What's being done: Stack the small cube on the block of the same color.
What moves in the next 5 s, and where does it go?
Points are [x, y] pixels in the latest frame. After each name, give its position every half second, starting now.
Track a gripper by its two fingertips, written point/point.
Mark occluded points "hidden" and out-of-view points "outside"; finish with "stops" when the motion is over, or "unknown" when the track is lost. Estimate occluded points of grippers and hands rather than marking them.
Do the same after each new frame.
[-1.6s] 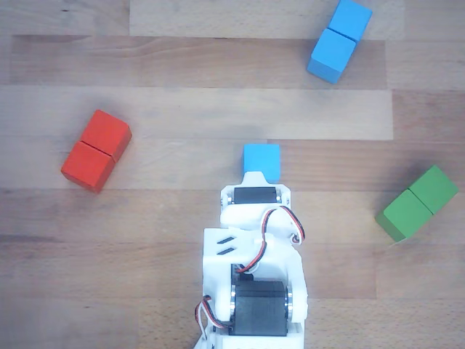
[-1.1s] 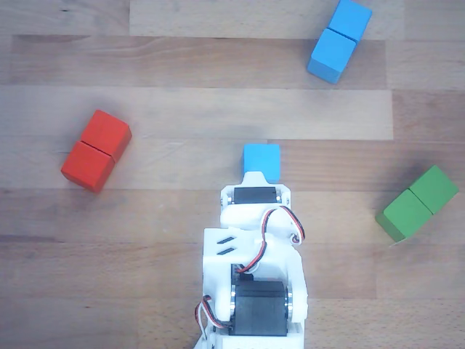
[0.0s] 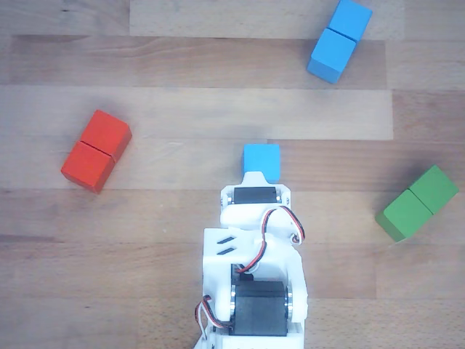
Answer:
white robot gripper: [250, 174]/[258, 174] [251, 157]/[259, 157] [251, 139]/[259, 139] [252, 129]/[260, 129] [251, 145]/[258, 149] [251, 134]/[257, 165] [253, 117]/[258, 174] [256, 132]/[260, 179] [263, 145]/[263, 177] [263, 148]/[263, 176] [281, 91]/[279, 121]

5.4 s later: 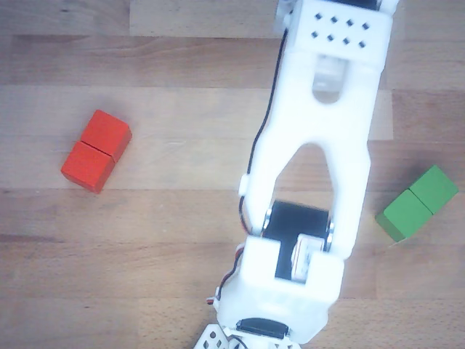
white robot gripper: [325, 33]/[320, 64] [341, 15]/[335, 46] [339, 19]/[333, 50] [340, 20]/[333, 52] [342, 13]/[334, 52] [367, 8]/[351, 57] [441, 29]/[412, 76] [376, 42]/[356, 88] [256, 110]/[257, 141] [235, 149]/[242, 154] [235, 166]/[243, 165]

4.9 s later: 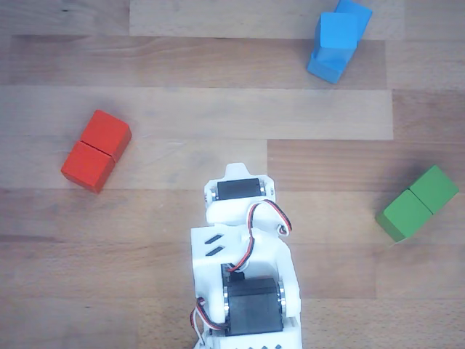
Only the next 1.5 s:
white robot gripper: [232, 166]/[240, 165] [248, 166]/[256, 166] stops

